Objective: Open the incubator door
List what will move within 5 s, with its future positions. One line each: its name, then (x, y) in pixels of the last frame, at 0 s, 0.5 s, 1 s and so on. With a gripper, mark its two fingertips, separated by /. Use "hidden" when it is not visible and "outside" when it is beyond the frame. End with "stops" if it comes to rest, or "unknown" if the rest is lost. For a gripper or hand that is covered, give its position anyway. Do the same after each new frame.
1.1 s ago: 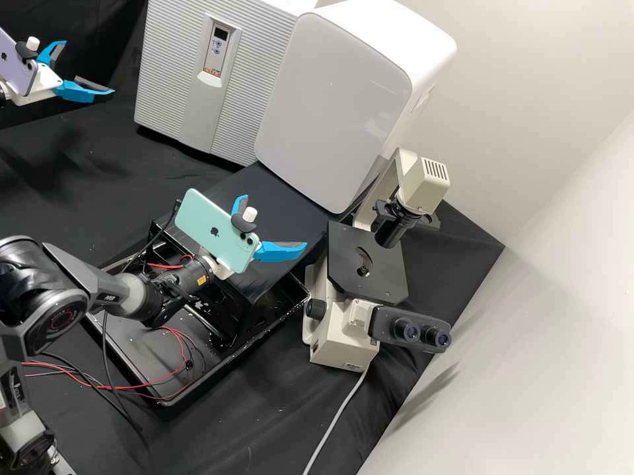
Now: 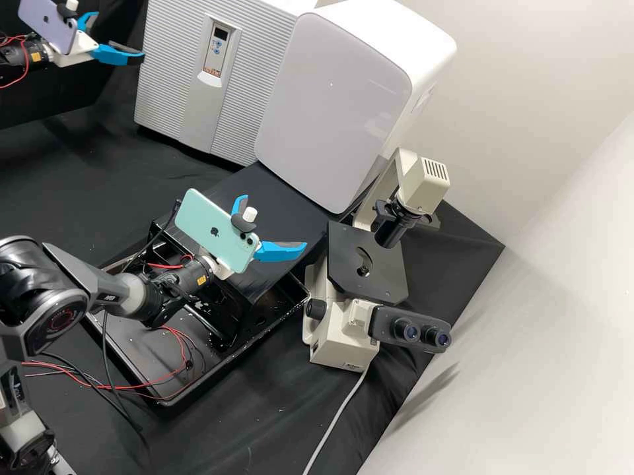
left gripper: (145, 56)/(99, 13) (178, 72)/(145, 31) (184, 69)/(146, 30) (181, 78)/(145, 37) (179, 82)/(145, 40) (178, 79)/(145, 36) (177, 75)/(145, 36) (174, 66)/(145, 37) (169, 60)/(146, 38) (161, 60)/(143, 41) (143, 63)/(131, 47)

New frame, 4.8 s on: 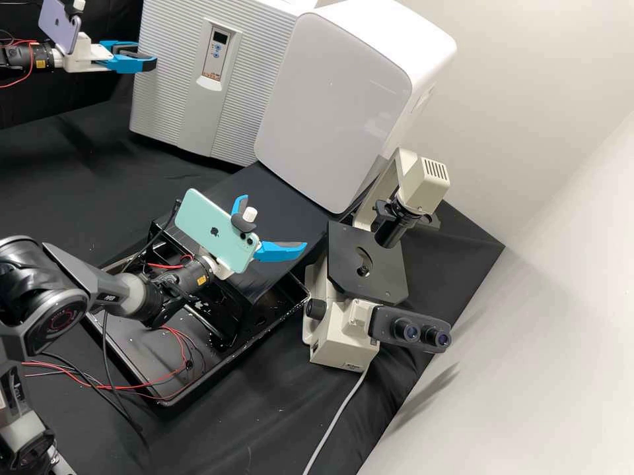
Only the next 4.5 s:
ribbed white incubator door: (208, 78) (206, 86) (206, 86) (206, 86) (206, 86) (206, 86) (206, 87) (211, 92) (222, 99) (233, 106)
left gripper: (157, 61)/(140, 45) (123, 65)/(117, 51) (105, 77)/(99, 65) (95, 62)/(88, 50) (111, 43)/(103, 31) (130, 58)/(123, 45) (142, 75)/(136, 61) (140, 77)/(133, 63) (127, 69)/(120, 56) (114, 61)/(108, 49)

